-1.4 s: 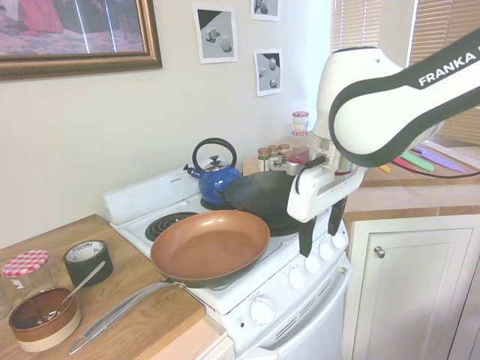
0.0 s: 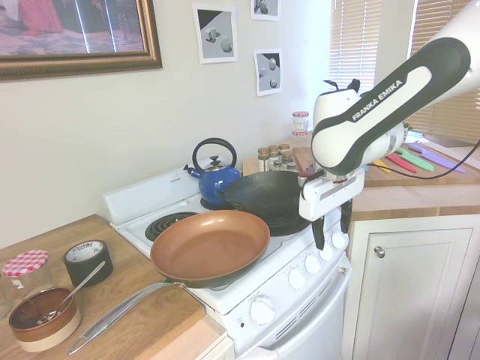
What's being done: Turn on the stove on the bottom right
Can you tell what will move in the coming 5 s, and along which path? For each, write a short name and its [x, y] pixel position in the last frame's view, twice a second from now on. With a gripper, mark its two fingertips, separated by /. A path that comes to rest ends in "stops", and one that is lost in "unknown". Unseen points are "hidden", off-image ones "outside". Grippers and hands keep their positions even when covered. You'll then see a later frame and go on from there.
gripper: [343, 233]/[323, 246] [344, 228]/[324, 241] [343, 231]/[331, 240] [345, 231]/[343, 233] [349, 230]/[349, 230] [347, 231]/[347, 231] [342, 232]/[342, 232] [340, 233]/[340, 233] [336, 238]/[336, 238] [334, 248]/[334, 248] [338, 256]/[338, 256]

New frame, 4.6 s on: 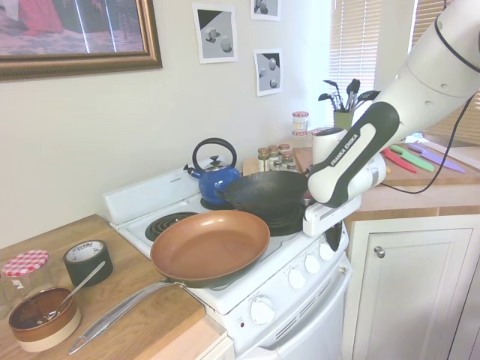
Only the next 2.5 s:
gripper: [334, 248]/[334, 248] [338, 257]/[338, 257] [340, 261]/[340, 261] [340, 256]/[340, 256] [347, 245]/[347, 245] [351, 245]/[349, 247]

